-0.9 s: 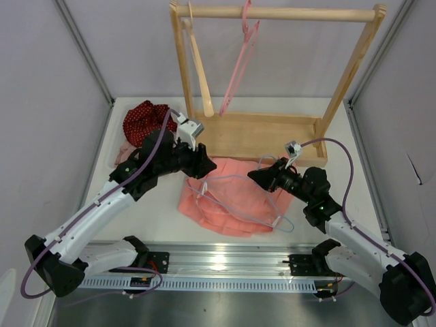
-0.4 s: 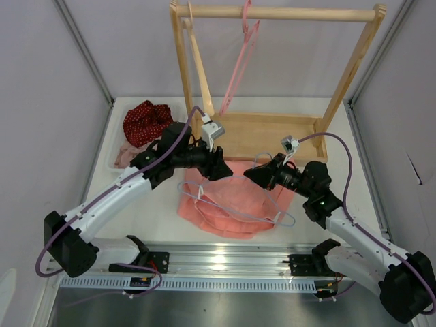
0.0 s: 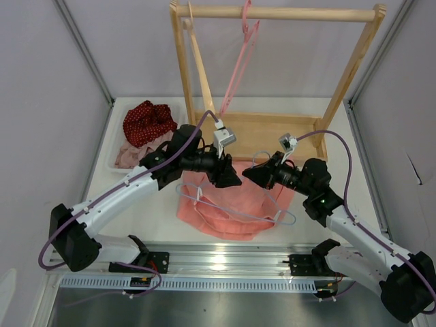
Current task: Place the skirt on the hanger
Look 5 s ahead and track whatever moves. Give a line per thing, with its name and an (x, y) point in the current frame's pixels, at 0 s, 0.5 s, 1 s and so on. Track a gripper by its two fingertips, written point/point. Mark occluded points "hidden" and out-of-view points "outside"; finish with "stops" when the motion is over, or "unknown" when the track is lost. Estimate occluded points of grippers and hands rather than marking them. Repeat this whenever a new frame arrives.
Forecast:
salmon pink skirt: (234, 200) (234, 200) (234, 200) (234, 201) (238, 199) (245, 194) (253, 186) (261, 164) (269, 143) (272, 135) (270, 135)
light blue wire hanger: (239, 192) (241, 188) (242, 186) (243, 183) (248, 168) (256, 142) (265, 117) (275, 92) (285, 68) (285, 59) (281, 60)
robot's left gripper: (237, 174)/(242, 183) (239, 177)/(241, 182) (241, 182)/(241, 182) (244, 176)/(244, 176) (247, 168)/(247, 168) (250, 151)/(250, 151) (270, 95)/(270, 95) (281, 62)/(281, 62) (290, 51)/(290, 51) (287, 48)/(287, 48) (281, 47)/(281, 47)
robot's right gripper: (243, 172)/(244, 171) (243, 169)/(244, 168) (243, 170)/(244, 169) (245, 164)/(251, 160) (254, 159)/(270, 155) (288, 143)/(307, 148) (323, 123)/(345, 136) (336, 115)/(359, 131) (330, 112)/(354, 127) (326, 113)/(350, 127) (320, 115)/(345, 128)

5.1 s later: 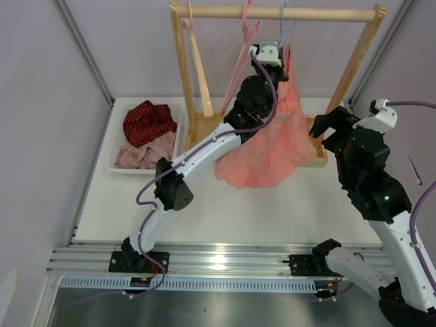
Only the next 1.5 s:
robot's left gripper: (282, 48)/(282, 48) (281, 54)/(290, 55) (266, 54)/(290, 60) (199, 107)/(224, 116)
robot's right gripper: (319, 116)/(344, 129) (316, 118)/(340, 130) (313, 121)/(337, 133) (300, 131)/(326, 140)

